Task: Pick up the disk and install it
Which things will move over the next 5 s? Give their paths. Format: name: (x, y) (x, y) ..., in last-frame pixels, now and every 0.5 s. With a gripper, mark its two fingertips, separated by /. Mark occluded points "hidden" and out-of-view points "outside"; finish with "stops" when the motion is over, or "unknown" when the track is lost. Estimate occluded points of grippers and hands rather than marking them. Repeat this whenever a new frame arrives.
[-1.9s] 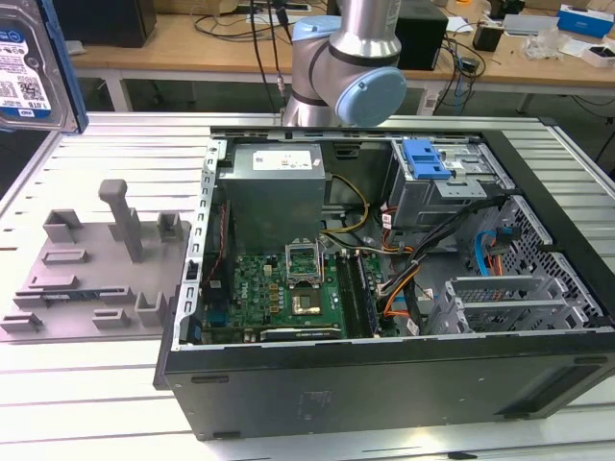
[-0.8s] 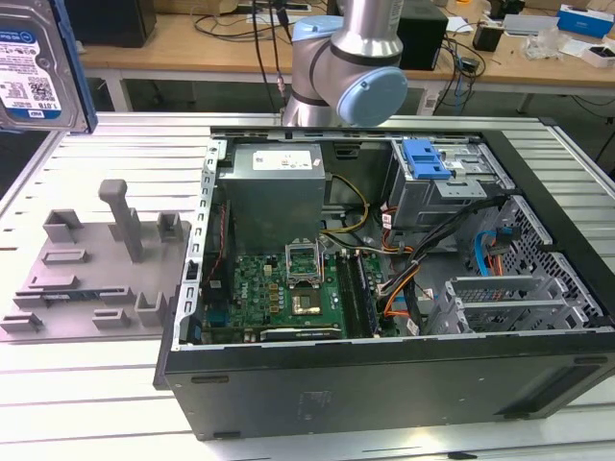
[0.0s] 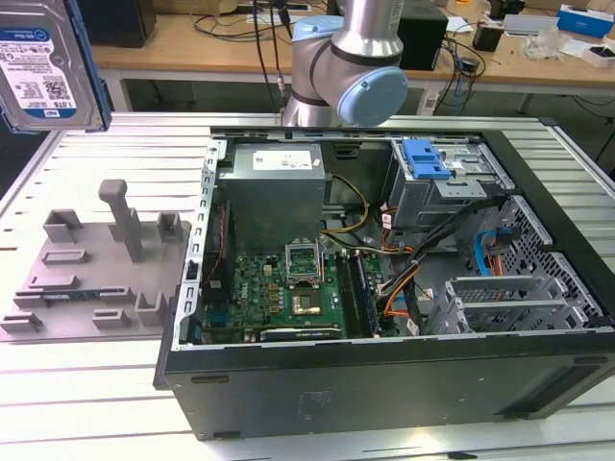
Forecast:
hard disk in blue caddy: (36, 63) (45, 66) (54, 69) (67, 75) (82, 83) (105, 91) (130, 98) (155, 105) (200, 117) (243, 131) (273, 144)
gripper: outside (1, 24)/outside (10, 28)/outside (18, 32)/(8, 42) (35, 39)/(25, 49) (60, 45)/(51, 56) (90, 52)/(83, 64) (123, 59)/(118, 71) (158, 67)/(155, 80) (215, 83)/(215, 97) (235, 91)/(236, 107)

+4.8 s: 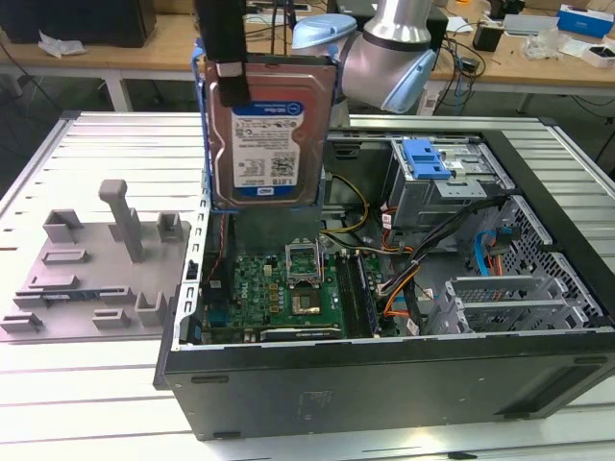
hard disk in blue caddy: (267, 139) (281, 152) (293, 162) (302, 167) (311, 172) (319, 177) (328, 182) (336, 184) (341, 185) stops
gripper: (230, 88)/(230, 103) (242, 97)/(244, 114) (252, 109)/(255, 127) (260, 118)/(263, 137) (272, 124)/(276, 143) (281, 127)/(285, 147) (288, 130)/(291, 150) (299, 132)/(302, 152) stops

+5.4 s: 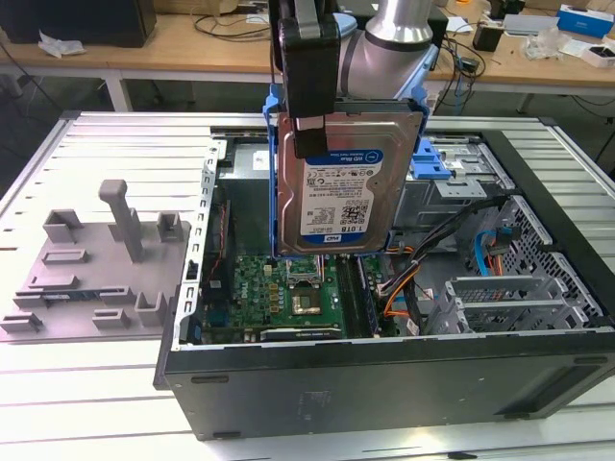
hard disk in blue caddy: (341, 185) (342, 186) (345, 187) (357, 189) (368, 193) (386, 199) (408, 201) (427, 203) (443, 206) (452, 208) (468, 210)
gripper: (301, 132)/(305, 152) (301, 132)/(305, 152) (303, 133)/(306, 153) (312, 134)/(316, 154) (327, 140)/(332, 160) (351, 144)/(357, 165) (380, 147)/(388, 168) (398, 148)/(407, 170) (412, 150)/(422, 172) (423, 152)/(434, 175) (440, 155)/(452, 178)

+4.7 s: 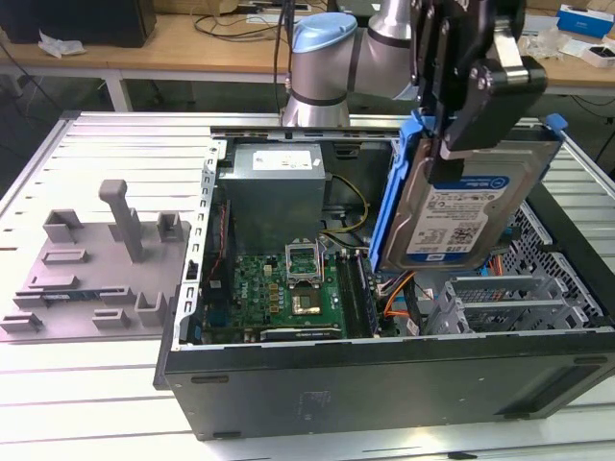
hard disk in blue caddy: (455, 208) (477, 211) (500, 211) (529, 212) (555, 212) (556, 213) (556, 216) (555, 220) (554, 223) (553, 226) (552, 229)
gripper: (428, 153)/(439, 176) (447, 155)/(460, 178) (474, 155)/(488, 178) (517, 155)/(534, 178) (538, 156)/(556, 178) (538, 156)/(556, 178) (542, 158)/(560, 180) (540, 162)/(558, 185) (538, 167)/(555, 189) (536, 171)/(553, 193) (535, 174)/(552, 197)

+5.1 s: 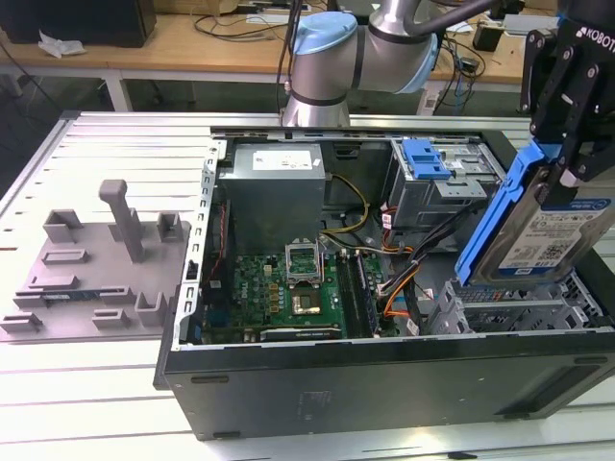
hard disk in blue caddy: (552, 230) (549, 235) (546, 240) (543, 246) (538, 255) (534, 264) (529, 273) (525, 282) (521, 288) (514, 297) (494, 317)
gripper: (534, 175)/(552, 198) (534, 180)/(551, 203) (532, 186)/(549, 209) (529, 192)/(546, 216) (523, 204)/(539, 227) (518, 215)/(534, 239) (516, 226)/(531, 250) (513, 237)/(528, 261) (510, 235)/(529, 265) (507, 234)/(527, 265) (502, 228)/(529, 270)

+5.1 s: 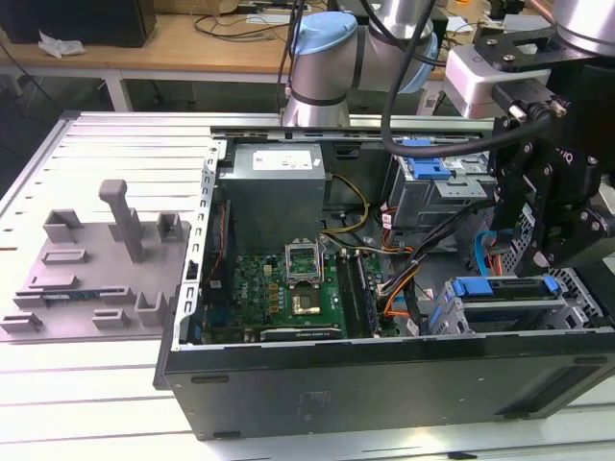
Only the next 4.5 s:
gripper: (502, 228)/(529, 270) (502, 228)/(529, 270) (502, 228)/(529, 270) (501, 227)/(529, 270) (501, 227)/(529, 269) (497, 222)/(526, 261) (484, 211)/(511, 246) (483, 215)/(506, 250) (477, 207)/(500, 236) (466, 196)/(487, 222)

